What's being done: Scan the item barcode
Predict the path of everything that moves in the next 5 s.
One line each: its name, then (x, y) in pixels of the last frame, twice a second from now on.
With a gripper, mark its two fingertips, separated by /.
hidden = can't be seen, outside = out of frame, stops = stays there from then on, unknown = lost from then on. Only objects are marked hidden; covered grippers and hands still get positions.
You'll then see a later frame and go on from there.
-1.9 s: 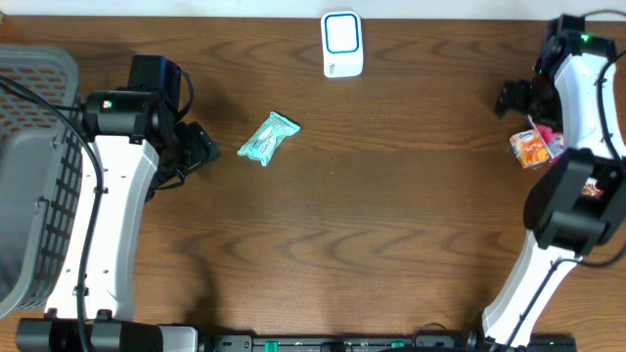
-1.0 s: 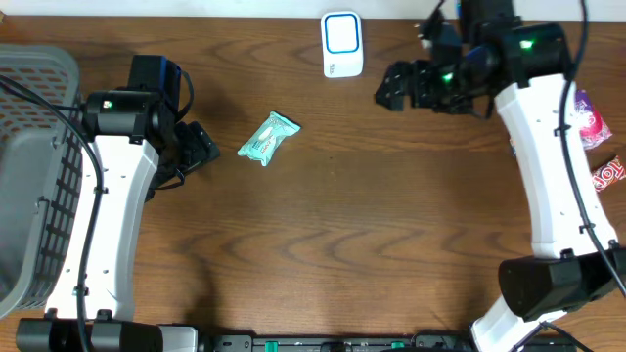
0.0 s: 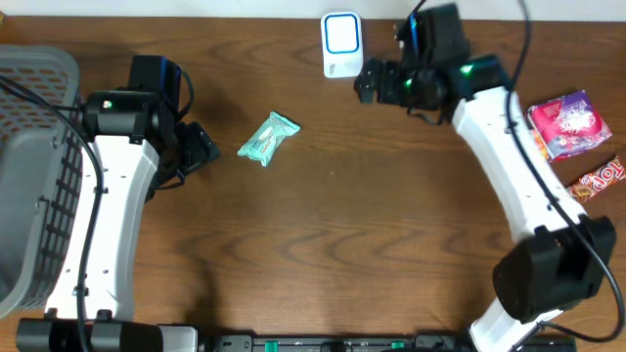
right gripper: (358, 100)/(364, 68) (351, 145)/(354, 117) (347, 162)/(350, 136) (344, 172)/(347, 146) (342, 181)/(344, 154) stops

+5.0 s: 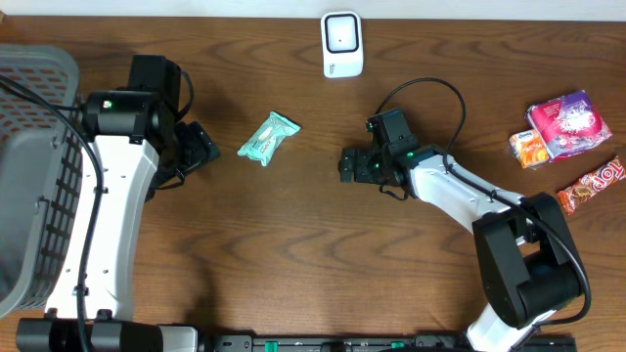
right gripper: (341, 180)/(343, 154) (342, 181)/(344, 154) (342, 181)/(344, 154) (342, 181)/(344, 154) (342, 181)/(344, 154) (342, 181)/(344, 154) (342, 181)/(344, 154) (342, 181)/(344, 154) (342, 181)/(344, 154) (332, 169)/(336, 145) (299, 133)/(291, 113)

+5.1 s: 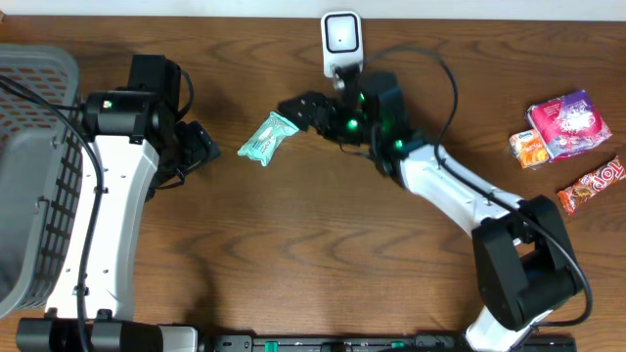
teal wipes packet: (268, 138) (268, 138) (263, 138) (260, 139) (256, 143) (276, 132) (311, 110) (345, 88) (352, 96) (341, 116) (332, 99)
right gripper: (291, 125)/(281, 106) (288, 83)/(282, 59) (260, 134)/(260, 116) (258, 138)/(258, 126) (256, 146)/(257, 137) (276, 138)/(277, 129) (310, 117)/(311, 108) (344, 96)/(345, 88) (353, 104)/(354, 96) (346, 120)/(347, 115) (338, 100)/(339, 94)

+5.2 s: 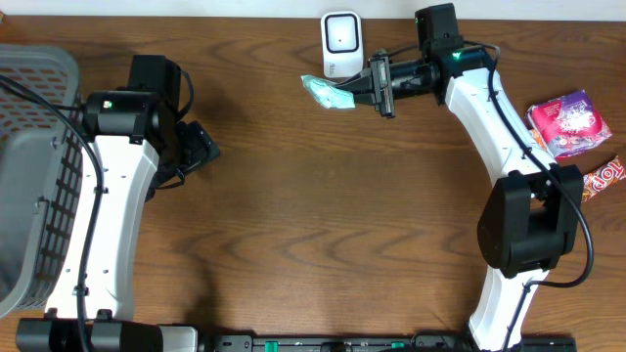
teal wipes packet: (328, 93) (327, 89) (332, 38) (341, 30) (425, 71) (560, 125) (579, 165) stops
red candy bar: (592, 185) (592, 185) (592, 185) (592, 185) (592, 185) (592, 185) (593, 186) (600, 197) stops
right gripper: (335, 92)/(335, 85) (335, 87)/(335, 81) (335, 40)/(334, 34) (343, 38)/(342, 31) (424, 76)/(421, 67) (556, 118)/(552, 108) (589, 150)/(587, 137) (591, 156)/(563, 119) (540, 181)/(530, 156) (463, 233)/(483, 209) (457, 222)/(484, 199)

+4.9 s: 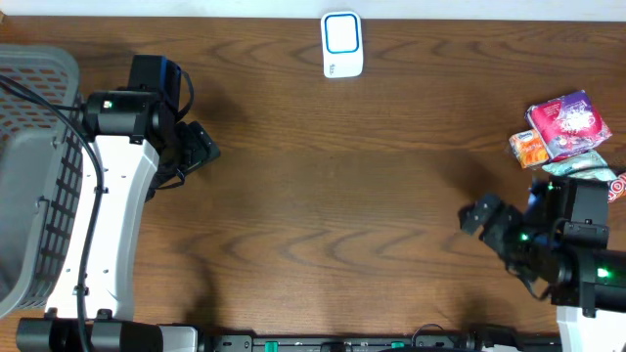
left gripper: (190, 131)/(211, 156) (190, 131)/(211, 156) (190, 131)/(211, 156) (190, 131)/(211, 156) (190, 131)/(211, 156) (190, 131)/(211, 156) (189, 130)/(211, 155) (179, 132)/(223, 153) (171, 146)/(233, 162) (169, 175)/(230, 187) (170, 188)/(229, 198)
right gripper: (463, 227)/(483, 200) (432, 200)/(486, 193) (434, 199)/(487, 192) (449, 199)/(506, 197) stops

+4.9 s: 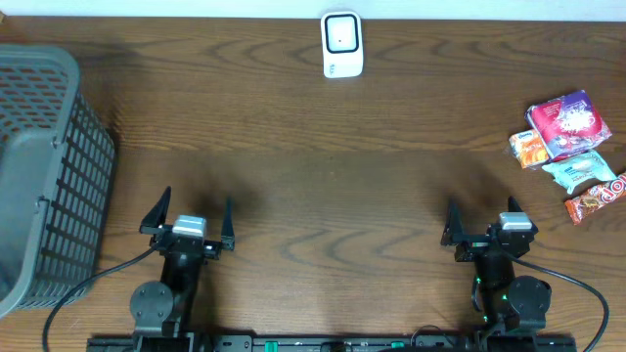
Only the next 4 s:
left gripper: (169, 187)/(229, 197) (170, 193)/(228, 201) (166, 195)/(224, 198) stops

